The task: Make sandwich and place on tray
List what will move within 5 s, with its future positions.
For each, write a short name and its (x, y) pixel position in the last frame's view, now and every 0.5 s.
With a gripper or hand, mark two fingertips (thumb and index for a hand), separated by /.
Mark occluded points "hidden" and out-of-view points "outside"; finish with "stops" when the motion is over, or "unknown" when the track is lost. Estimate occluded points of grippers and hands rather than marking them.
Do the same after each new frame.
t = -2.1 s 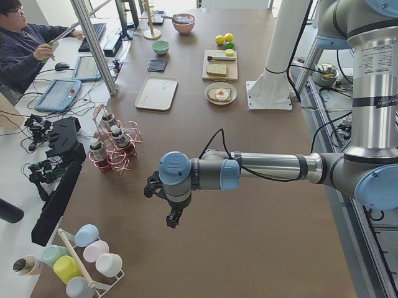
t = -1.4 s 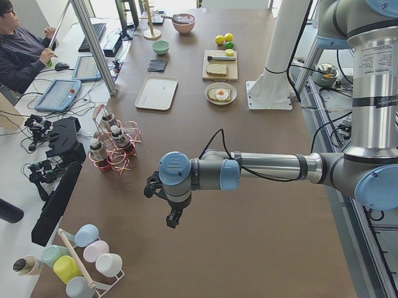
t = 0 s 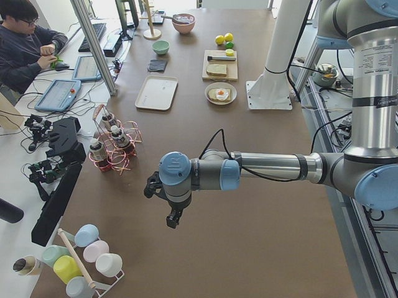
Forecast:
hand on the left: (53, 57)/(57, 59) (50, 52)/(53, 55) (46, 48)/(48, 52) stops
robot's left gripper: (176, 223)/(187, 201) (176, 222)/(187, 201) (176, 222)/(186, 200) (170, 217)/(182, 196) (166, 202)/(179, 181) (153, 174)/(166, 156) (152, 153)/(162, 137) (168, 125)/(173, 110) (187, 103)/(189, 89) (194, 96)/(196, 82) (195, 96)/(197, 82)
robot's right gripper: (200, 9)/(199, 5) (200, 9)/(199, 5) (200, 9)/(198, 5) (199, 9)/(198, 5) (198, 9)/(196, 4) (194, 8)/(192, 3) (192, 12)/(190, 7) (193, 20)/(194, 16) (201, 30)/(202, 27) (211, 49)/(213, 45) (220, 60)/(221, 56)

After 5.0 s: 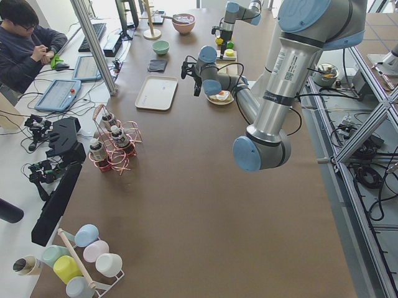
plain bread slice: (216, 70) (216, 70) (216, 70) (217, 69) (217, 68) (217, 68) hidden hidden (220, 93) stops
robot's right gripper: (220, 60)/(221, 57) (222, 65)/(223, 63) (222, 68)/(223, 65) (223, 68)/(223, 67) (222, 67)/(222, 66) (221, 63)/(221, 63) (221, 66)/(221, 66) (223, 78)/(223, 77) (226, 85)/(226, 85) (227, 86)/(227, 86) (224, 84)/(223, 82)

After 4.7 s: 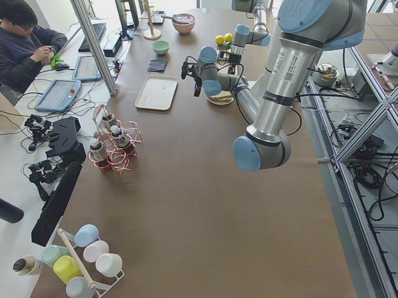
round cream plate: (221, 93) (221, 93) (221, 93) (221, 93) (221, 93) (221, 93) (221, 93) (221, 93) (221, 93) (221, 92) (209, 90)
hand on the left: (49, 47)/(51, 51) (51, 48)/(53, 52) (51, 49)/(54, 53) (51, 49)/(54, 53) (51, 50)/(53, 55) (50, 51)/(53, 56) (52, 50)/(54, 55) (53, 48)/(56, 54) (54, 50)/(57, 56) (55, 53)/(59, 59) (56, 55)/(59, 60)
hand on the right: (51, 52)/(49, 57) (51, 52)/(49, 58) (52, 53)/(49, 59) (52, 53)/(49, 59) (51, 54)/(49, 60) (51, 54)/(49, 60) (52, 55)/(49, 60) (53, 55)/(50, 61) (41, 42)/(38, 44) (25, 22)/(20, 19) (19, 12)/(13, 8)
robot's left gripper: (195, 96)/(198, 82) (196, 96)/(198, 82) (196, 97)/(198, 83) (202, 101)/(204, 87) (210, 106)/(211, 94) (212, 111)/(213, 99) (218, 107)/(219, 103) (222, 108)/(223, 104) (222, 108)/(223, 104) (222, 105)/(222, 104) (213, 100)/(213, 99)
robot's right gripper: (227, 86)/(227, 86) (219, 79)/(218, 77) (198, 63)/(199, 59) (180, 33)/(181, 27) (183, 7)/(182, 2) outside outside outside outside outside outside

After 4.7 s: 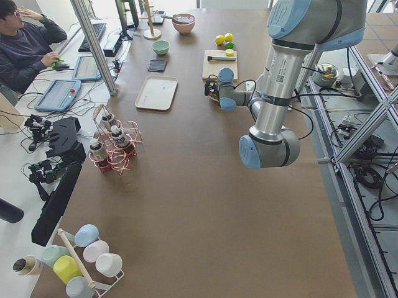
round cream plate: (221, 91) (200, 89) (179, 87) (164, 85) (162, 87) stops
hand on the right: (19, 14)/(13, 9) (19, 11)/(14, 7) (20, 8)/(14, 4) (21, 6)/(15, 2) (22, 6)/(16, 2) (23, 6)/(17, 2) (23, 6)/(18, 2) (24, 6)/(18, 2) (24, 6)/(19, 3) (26, 7)/(20, 3) (29, 6)/(24, 2)
robot's left gripper: (220, 103)/(220, 103) (206, 98)/(206, 98) (183, 95)/(184, 94) (161, 97)/(161, 97) (154, 98)/(154, 97) (154, 98)/(156, 92) (153, 96)/(158, 84) (159, 103)/(164, 89) (155, 142)/(164, 127) (147, 182)/(161, 165) (160, 214)/(173, 194)
robot's right gripper: outside outside (195, 1)/outside (195, 1)/outside (196, 2)/outside (196, 2)/outside (196, 2)/outside (197, 3)/outside stops

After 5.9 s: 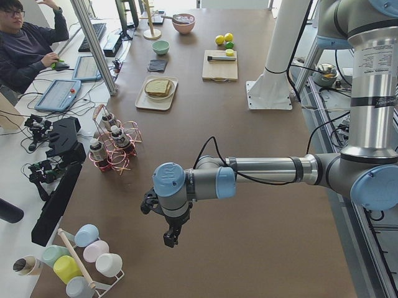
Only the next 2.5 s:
hand on the right: (39, 2)/(36, 0) (37, 4)/(35, 0) (30, 9)/(27, 5) (22, 14)/(20, 10) (44, 17)/(46, 14) (67, 19)/(74, 19)

